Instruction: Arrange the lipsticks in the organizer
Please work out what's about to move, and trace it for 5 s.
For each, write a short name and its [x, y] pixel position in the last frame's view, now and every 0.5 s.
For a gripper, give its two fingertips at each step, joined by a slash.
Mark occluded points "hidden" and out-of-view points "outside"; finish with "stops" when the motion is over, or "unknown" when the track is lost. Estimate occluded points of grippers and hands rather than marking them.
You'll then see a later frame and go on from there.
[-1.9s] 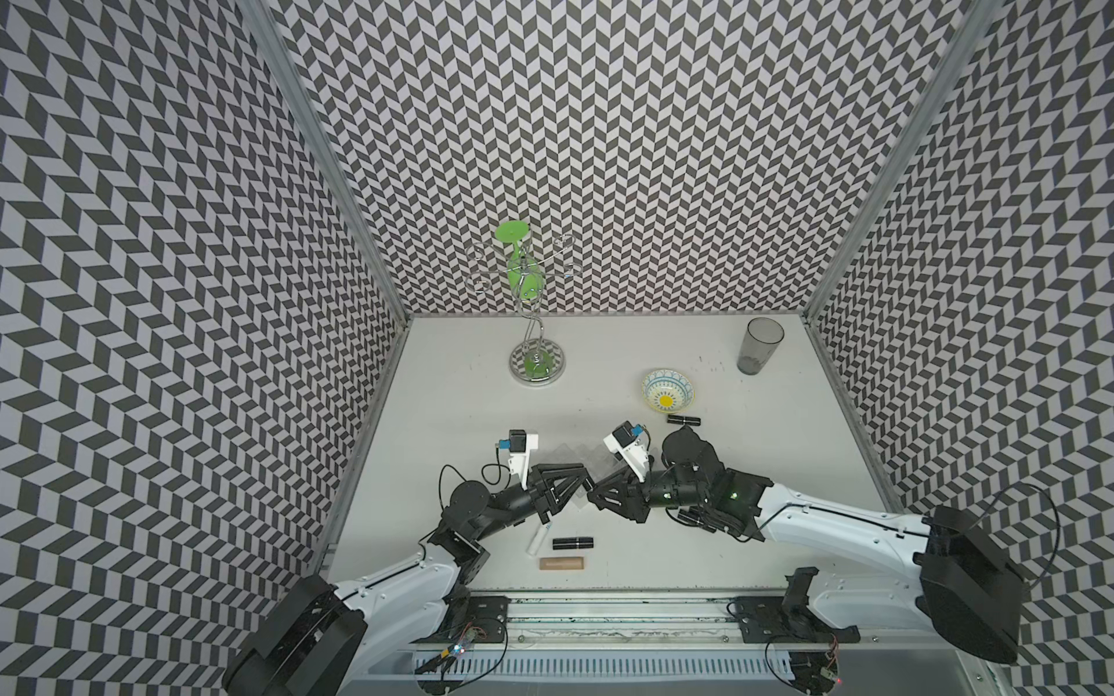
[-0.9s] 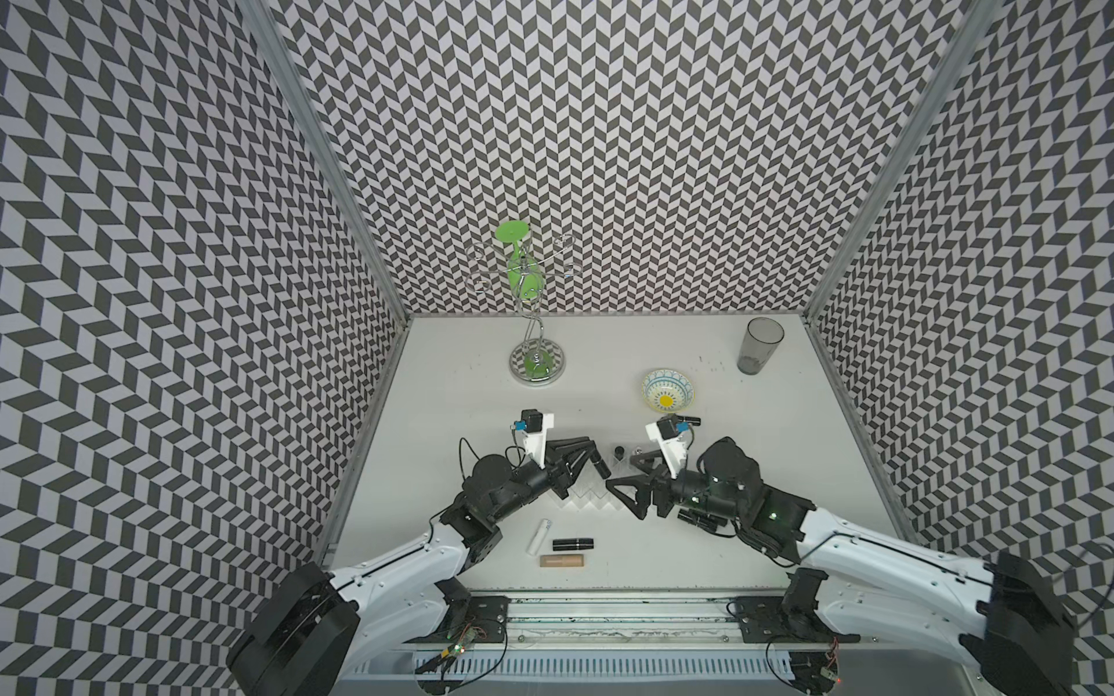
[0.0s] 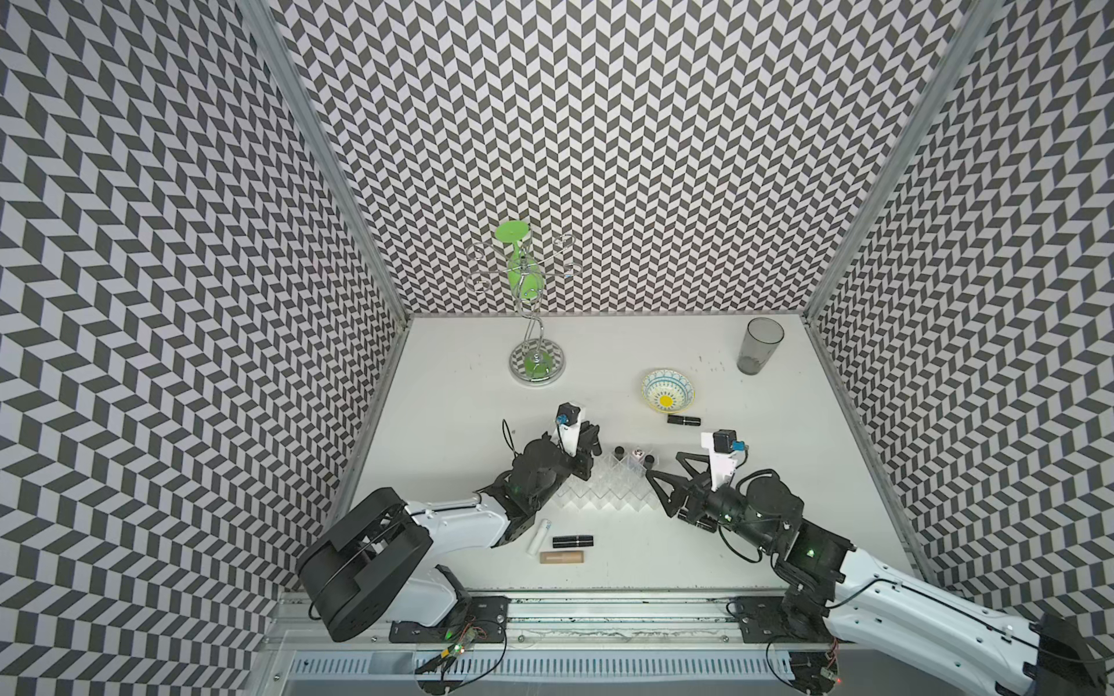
tan lipstick: [560, 559] [560, 559] [560, 559] [560, 559] [560, 559] [560, 559] [560, 559] [560, 559] [571, 546] [613, 473] [613, 473]
robot's left gripper: [591, 424]/[597, 428] [599, 433]/[605, 437] [603, 448]/[610, 452] [585, 433]/[615, 447] [561, 446]/[586, 455] [541, 435]/[564, 442] [543, 443]/[565, 449] [543, 443]/[566, 450] [550, 444]/[571, 452] [578, 449]/[593, 461] [593, 453]/[605, 461]
robot's right gripper: [648, 471]/[677, 455] [649, 470]/[678, 454] [648, 473]/[678, 458] [643, 479]/[672, 463] [606, 550]/[621, 525] [563, 583]/[575, 549] [555, 584]/[564, 555] [560, 573]/[566, 555] [580, 554]/[585, 543] [610, 483]/[618, 477] [603, 474]/[611, 467]

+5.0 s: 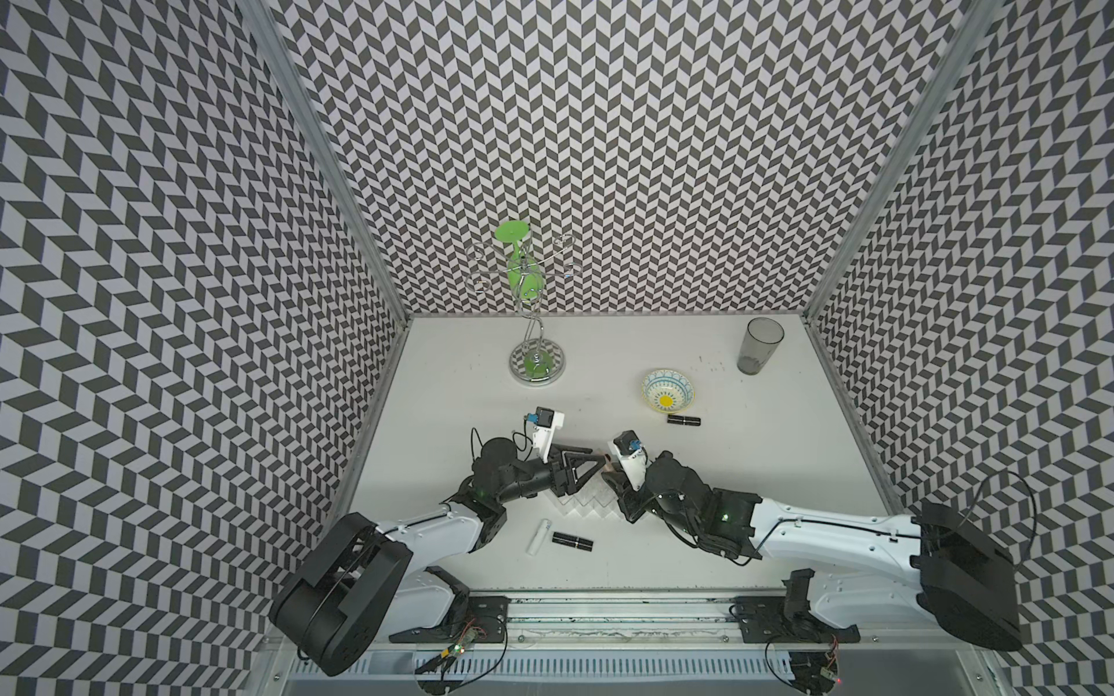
tan lipstick: [613, 473] [610, 471] [607, 469] [600, 465] [586, 458] stops
black lipstick: [573, 541] [573, 541] [573, 541] [573, 541] [573, 541] [573, 541] [573, 541] [573, 541] [574, 541] [580, 537] [597, 492]
robot's left gripper: [593, 453]/[605, 461] [596, 452]/[602, 456] [599, 453]/[602, 455] [591, 438]/[597, 441] [576, 432]/[583, 435] [584, 444]/[591, 446] [576, 447]/[596, 454] [555, 429]/[579, 435] [551, 434]/[573, 440] [543, 438]/[565, 444] [569, 454]/[581, 464]
robot's right gripper: [603, 474]/[611, 467] [599, 474]/[607, 467] [587, 481]/[611, 459] [603, 479]/[633, 456] [611, 482]/[642, 460] [613, 482]/[644, 461] [613, 486]/[643, 464] [591, 556]/[608, 524] [569, 565]/[587, 532] [575, 547]/[579, 539] [599, 503]/[605, 496]

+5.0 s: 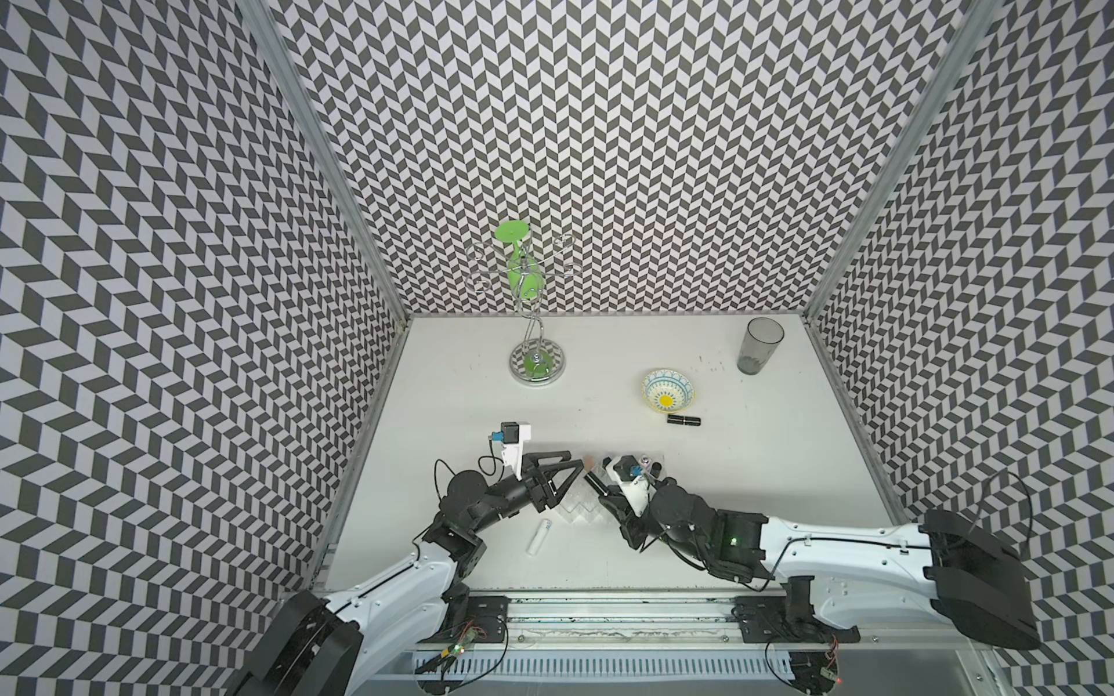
black lipstick: [599, 487] [599, 472] [594, 468] [592, 468] [592, 468] [592, 470] [589, 469] [569, 461] [564, 462] [565, 468] [564, 473]
robot's left gripper: [571, 455]/[583, 465] [584, 465]/[594, 474] [588, 466]/[593, 470] [587, 463]/[593, 467] [588, 460]/[594, 463] [588, 459]/[592, 460] [586, 453]/[590, 455] [560, 444]/[568, 445] [559, 441]/[567, 442] [564, 452]/[572, 454] [564, 456]/[572, 459]
robot's right gripper: [601, 499]/[607, 492] [601, 481]/[608, 475] [593, 479]/[600, 473] [591, 478]/[598, 472] [589, 480]/[596, 474] [588, 480]/[595, 474] [582, 489]/[611, 465] [613, 484]/[645, 462] stops

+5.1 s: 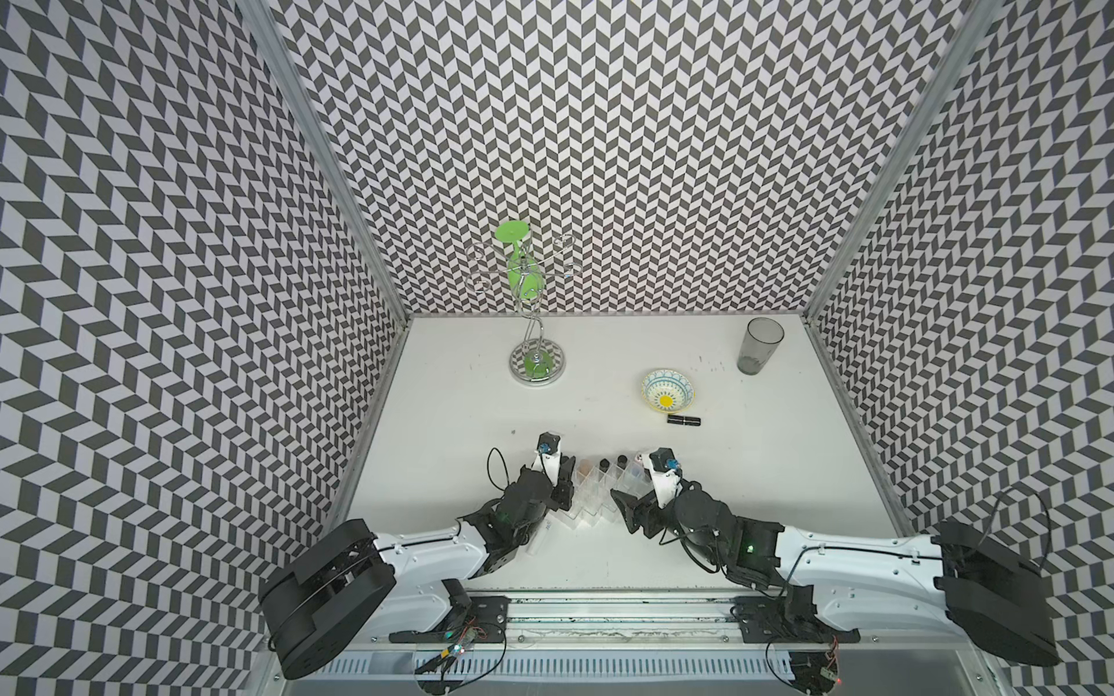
white lipstick: [538, 538] [538, 538] [538, 538] [538, 538] [538, 538] hidden hidden hidden [583, 478] [589, 449] [591, 450]
robot's left gripper: [562, 455]/[574, 459] [546, 444]/[573, 450] [529, 437]/[553, 438] [516, 457]/[542, 455] [524, 477]/[548, 476] [533, 516]/[551, 516] [533, 531]/[547, 532] [547, 528]/[555, 528] [584, 464]/[590, 467] [599, 443]/[604, 447] [598, 444]/[603, 448]
robot's right gripper: [612, 490]/[645, 470] [588, 532]/[608, 501] [550, 573]/[563, 540] [540, 553]/[556, 521] [562, 560]/[575, 525] [581, 553]/[593, 519] [594, 547]/[607, 512] [600, 544]/[614, 511] [632, 511]/[647, 486] [598, 491]/[608, 467] [588, 482]/[596, 465]

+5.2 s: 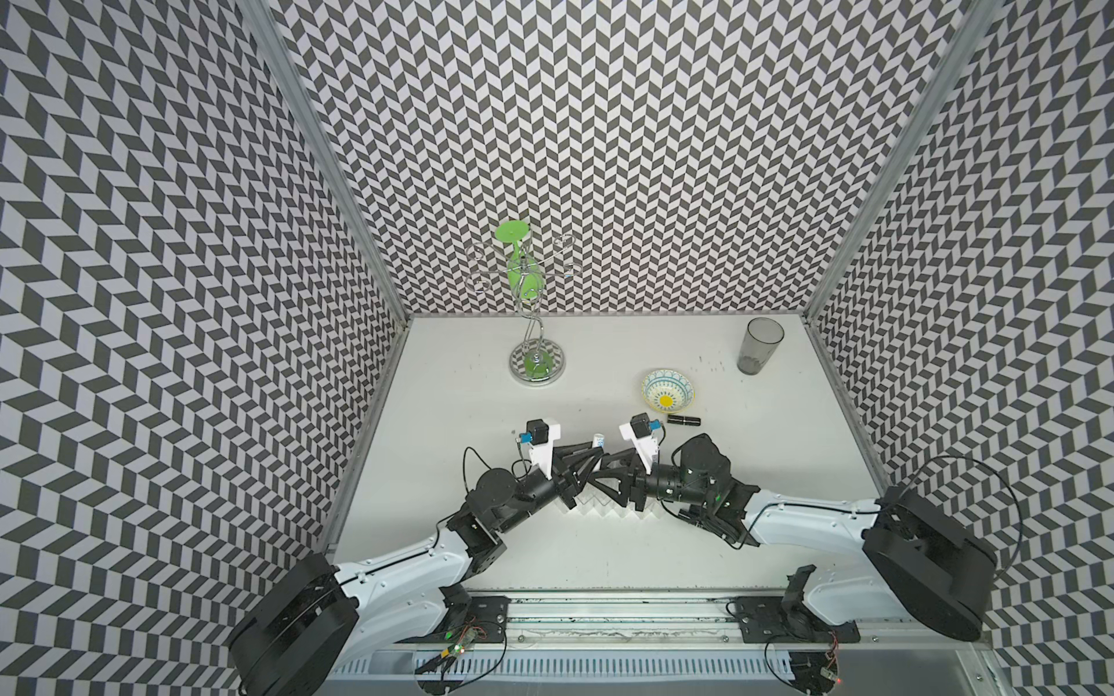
robot's left gripper: [597, 446]/[602, 450] [592, 447]/[597, 451] [578, 440]/[597, 453] [583, 447]/[602, 456] [592, 453]/[602, 457] [597, 453]/[603, 456] [589, 429]/[594, 431] stops
robot's right gripper: [588, 476]/[594, 464] [589, 471]/[592, 466] [597, 482]/[601, 478] [596, 493]/[601, 489] [593, 486]/[599, 481] [591, 488]/[606, 474] [624, 480]/[639, 462] [610, 471]/[621, 451] [593, 466]/[602, 450] [589, 468]/[596, 454] [589, 463]/[593, 453]

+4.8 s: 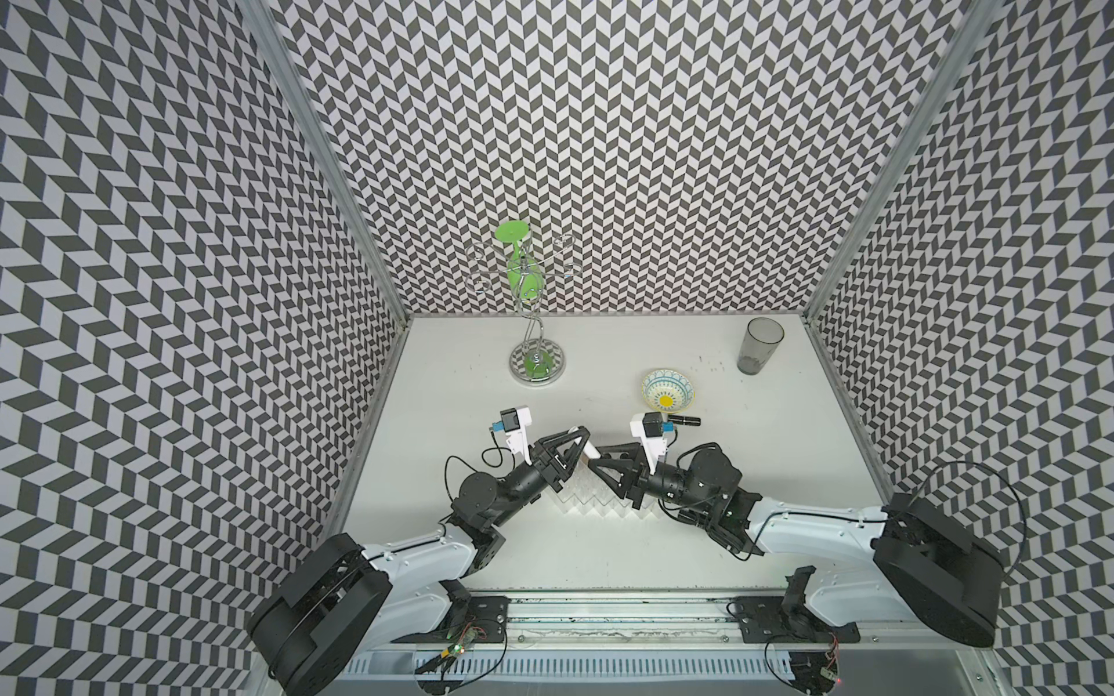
robot's left gripper: [585, 430]/[588, 432] [584, 432]/[589, 436] [538, 424]/[564, 431] [520, 438]/[542, 437] [535, 450]/[552, 452] [538, 455]/[552, 457] [538, 457]/[554, 459] [542, 456]/[557, 459] stops
robot's right gripper: [588, 464]/[594, 453] [588, 461]/[592, 455] [594, 457]/[600, 453] [583, 471]/[590, 466] [592, 479]/[598, 474] [575, 462]/[582, 457] [573, 471]/[580, 466] [570, 475]/[577, 469] [566, 470]/[572, 464] stops

